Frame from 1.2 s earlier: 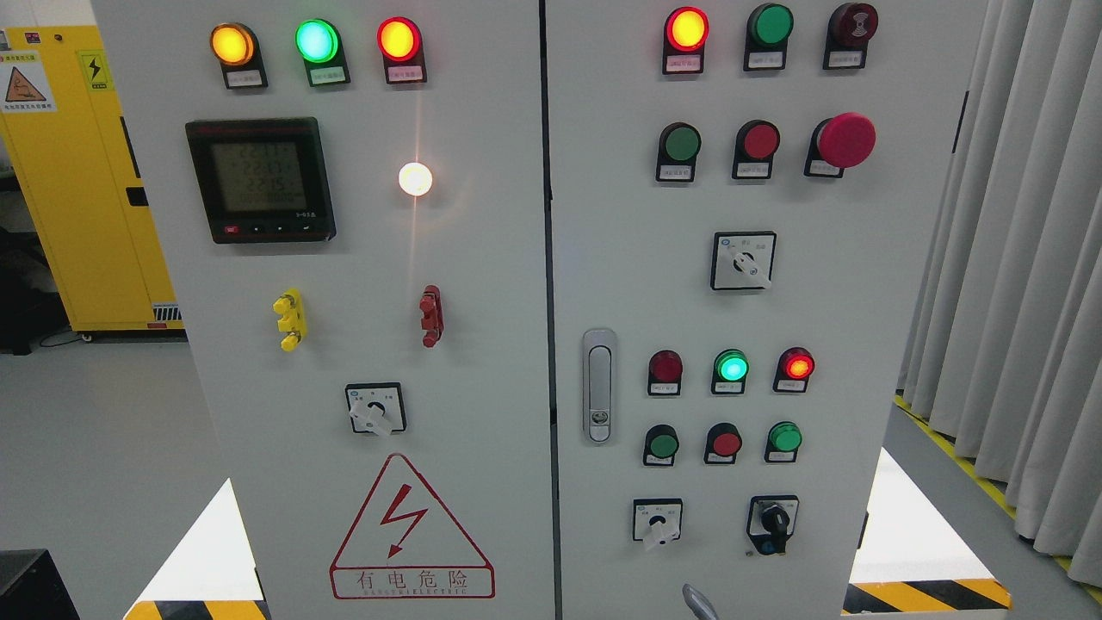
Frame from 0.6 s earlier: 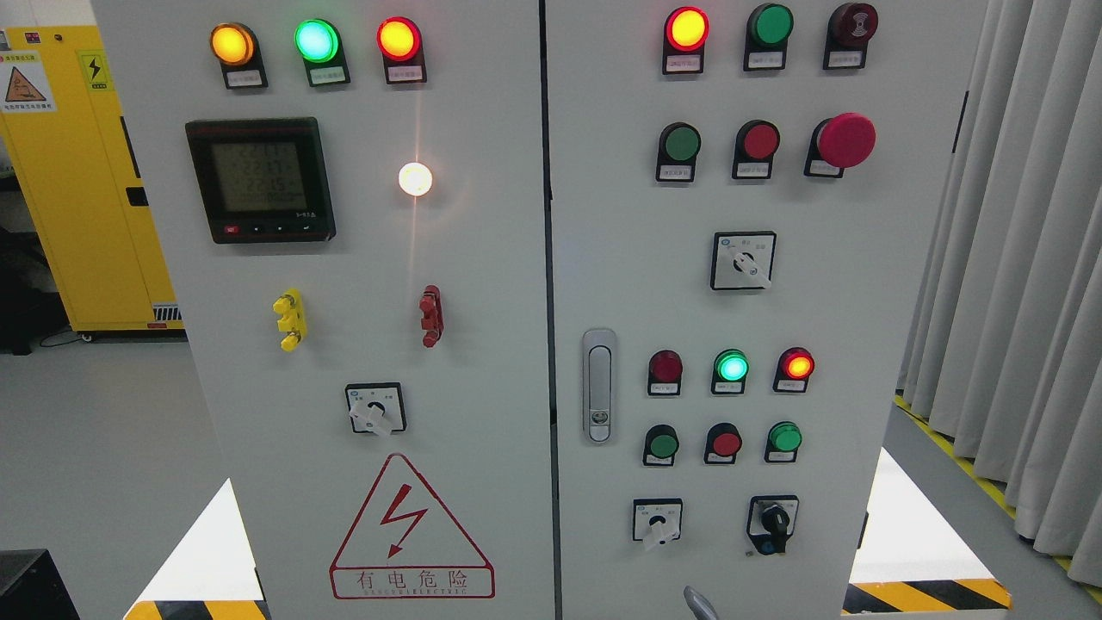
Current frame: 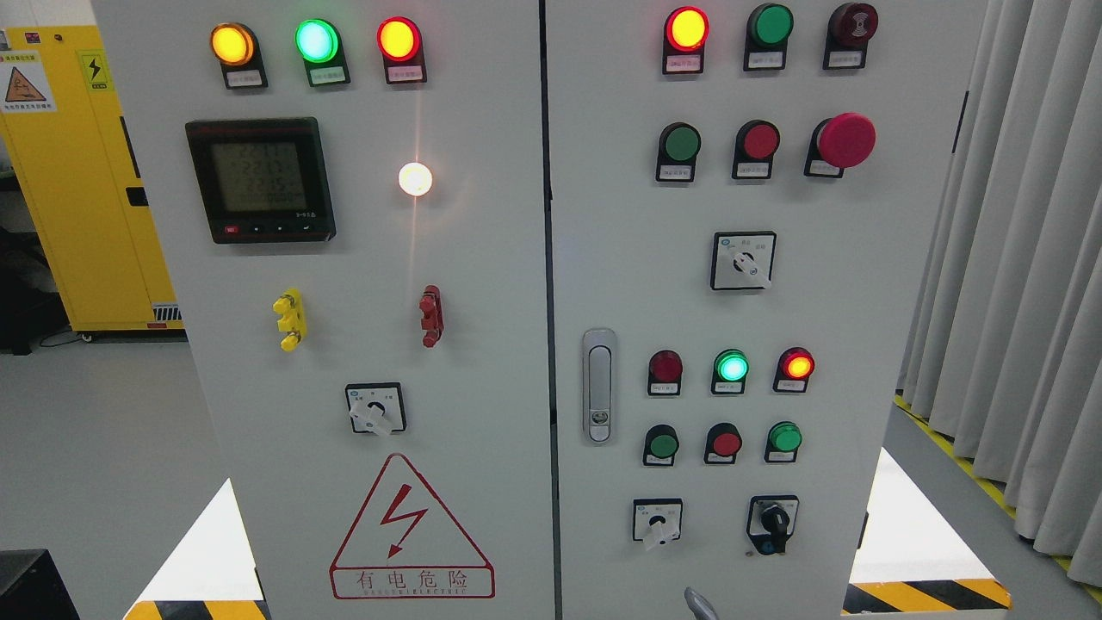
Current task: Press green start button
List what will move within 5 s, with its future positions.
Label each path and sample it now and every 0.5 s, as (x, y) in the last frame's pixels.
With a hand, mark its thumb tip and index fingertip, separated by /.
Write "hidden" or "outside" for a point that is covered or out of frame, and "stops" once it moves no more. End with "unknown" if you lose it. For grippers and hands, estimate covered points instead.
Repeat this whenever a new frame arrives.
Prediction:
robot hand: (684, 618)/(687, 589) (682, 618)/(685, 586) (685, 618)/(682, 576) (700, 612)/(689, 556) (720, 591)/(697, 529) (713, 572)/(692, 504) (706, 553)/(687, 479) (699, 534)/(682, 455) (694, 529)/(678, 452) stops

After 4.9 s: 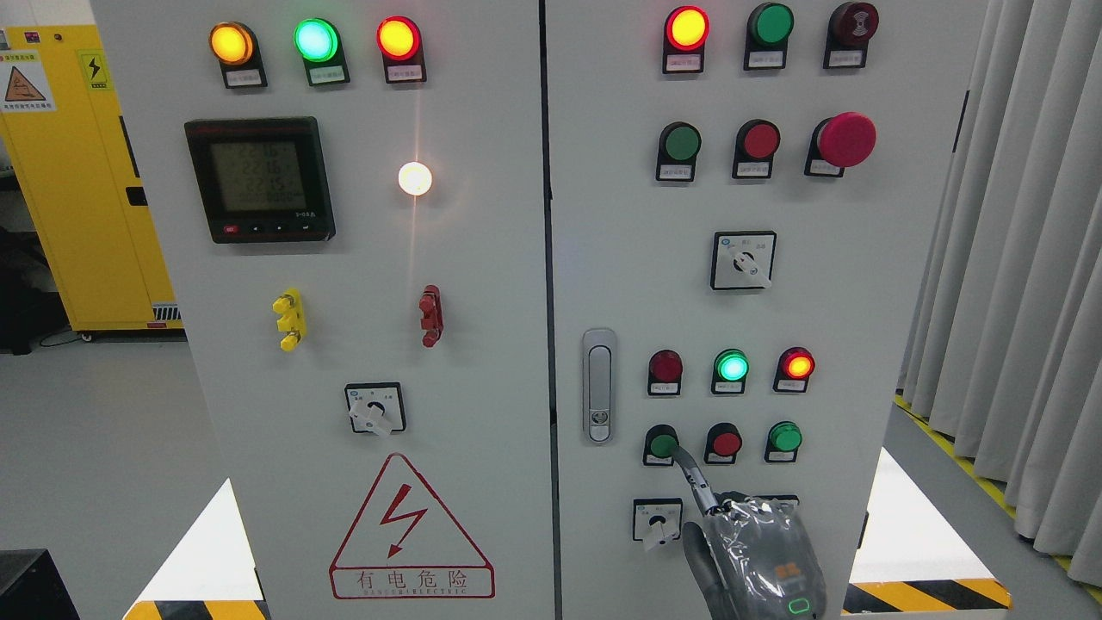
robot hand: (689, 525)/(675, 451) (678, 525)/(661, 451) (677, 523)/(660, 450) (676, 520)/(659, 449) (674, 518)/(658, 448) (672, 519)/(657, 448) (676, 520)/(661, 449) (681, 524)/(668, 451) (685, 529)/(674, 454) (678, 541)/(678, 458) (670, 554)/(681, 463)

